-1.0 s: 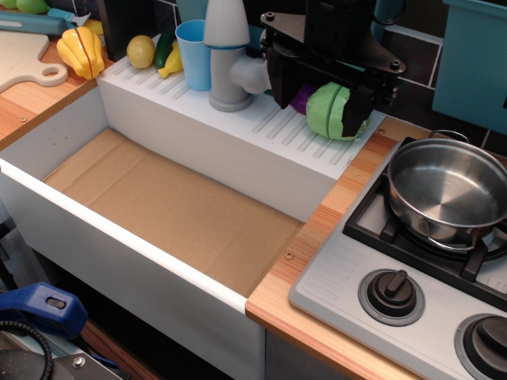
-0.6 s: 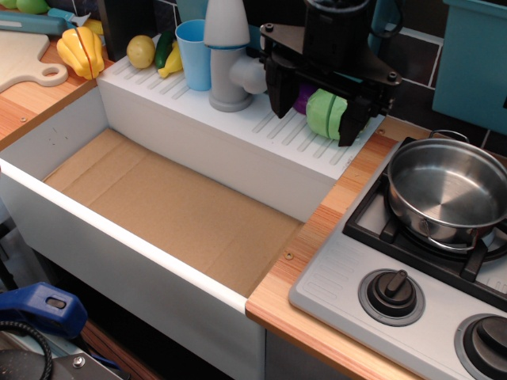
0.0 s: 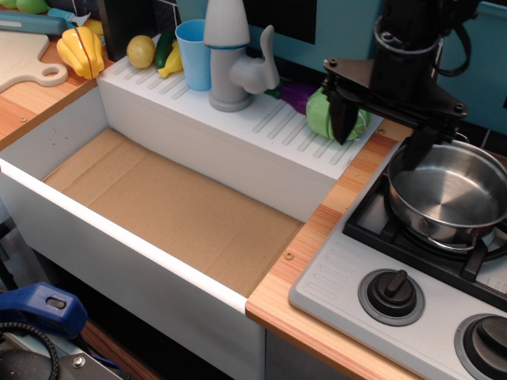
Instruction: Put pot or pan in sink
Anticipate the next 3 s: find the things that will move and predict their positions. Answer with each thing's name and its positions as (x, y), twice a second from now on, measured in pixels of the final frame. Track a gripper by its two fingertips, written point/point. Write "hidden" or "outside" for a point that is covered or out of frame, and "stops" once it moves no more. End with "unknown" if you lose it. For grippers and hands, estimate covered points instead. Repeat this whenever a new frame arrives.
steel pot: (448, 192) (448, 192) (448, 192) (441, 197) (354, 179) (297, 187) (241, 188)
black gripper: (341, 144)/(408, 169) (365, 149)/(427, 171) (380, 165)/(417, 175) (376, 182)/(392, 184) (294, 165)/(306, 166) (237, 173)/(248, 178) (185, 173)/(195, 182)

